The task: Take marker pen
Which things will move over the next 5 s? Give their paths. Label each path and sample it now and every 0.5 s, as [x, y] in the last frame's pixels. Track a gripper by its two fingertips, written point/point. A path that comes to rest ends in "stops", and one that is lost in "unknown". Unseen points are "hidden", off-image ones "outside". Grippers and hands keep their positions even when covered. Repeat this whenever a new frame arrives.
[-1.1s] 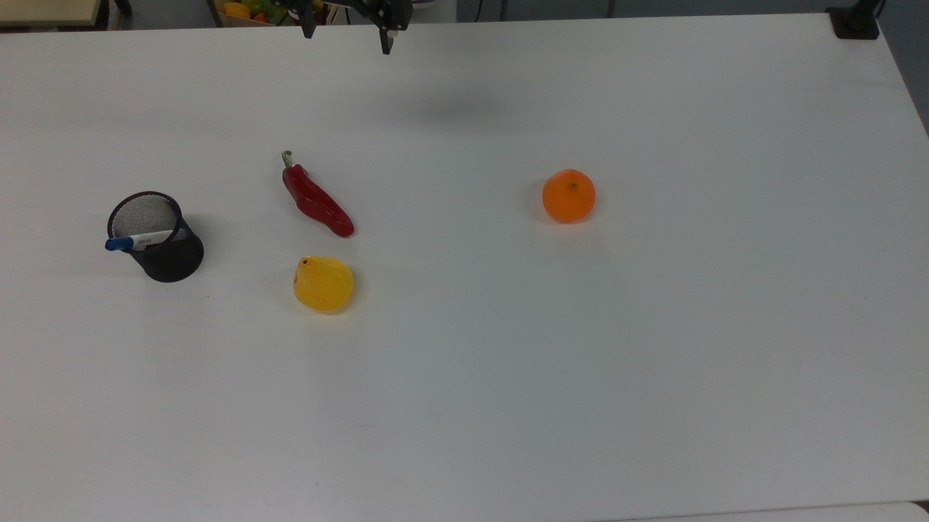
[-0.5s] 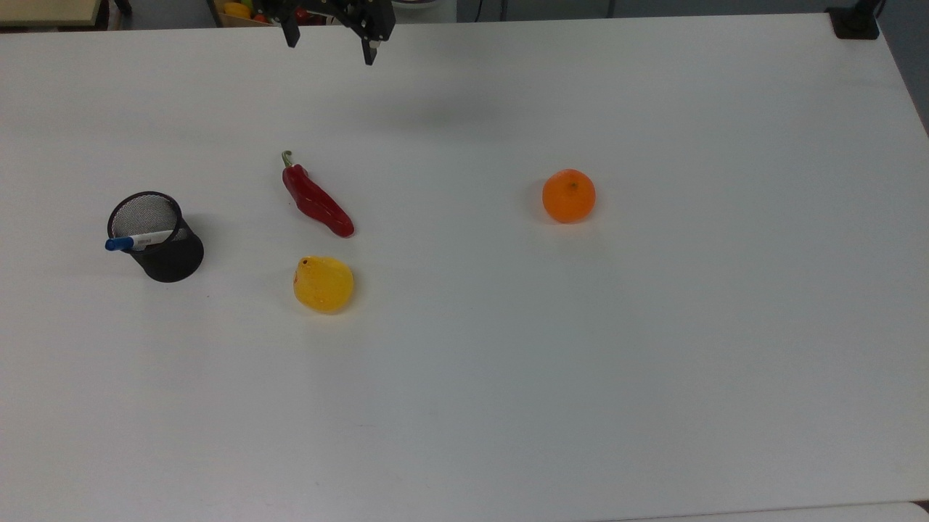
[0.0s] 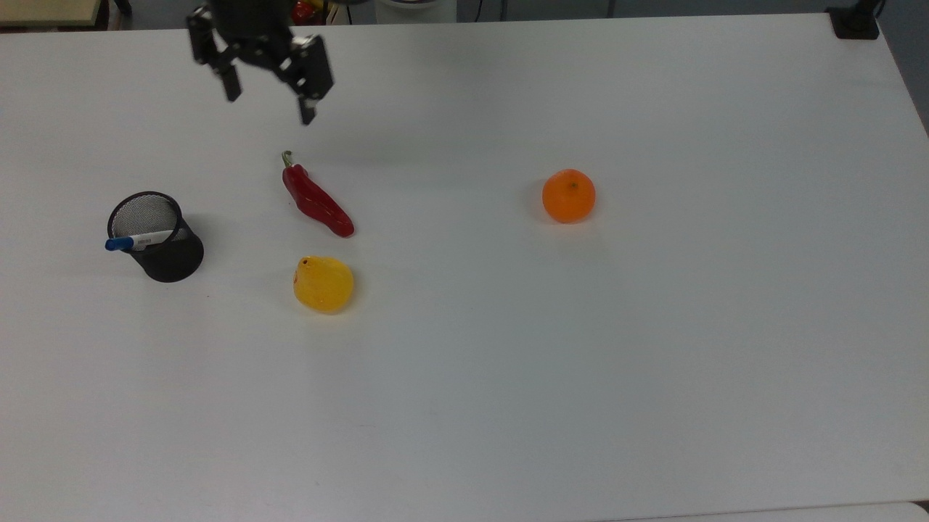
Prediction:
white marker with blue cap: [144, 239] [144, 239] [144, 239] [144, 239] [144, 239] [143, 239] [136, 236] [121, 229] [106, 201] [170, 174] [278, 157]
gripper: [235, 101]/[302, 122] [120, 137]/[181, 166] [62, 182]/[115, 216] [61, 222]/[113, 256] [87, 244]/[130, 269] [102, 256]/[117, 265] [101, 257]/[111, 262] [79, 248]/[89, 253] [35, 211]/[46, 217] [100, 186]/[112, 191] [251, 186]/[263, 189]

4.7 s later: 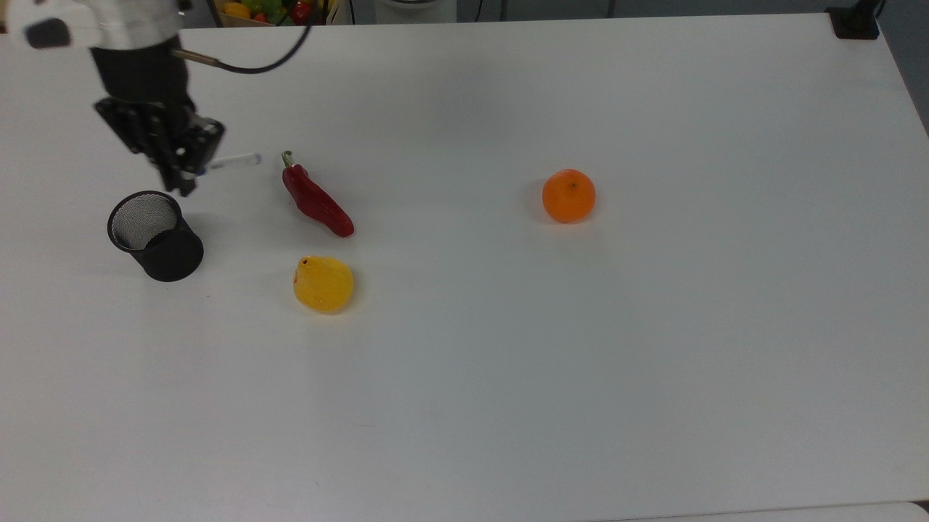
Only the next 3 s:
white marker with blue cap: [221, 164] [322, 152] [402, 156] [423, 165] [439, 181] [437, 184] [427, 184]
gripper: [171, 188]/[183, 192] [299, 186]/[310, 188] [395, 200]/[406, 201] [419, 212]/[429, 212] [405, 213]/[444, 213] [352, 196]/[419, 200] [309, 97]/[384, 104]

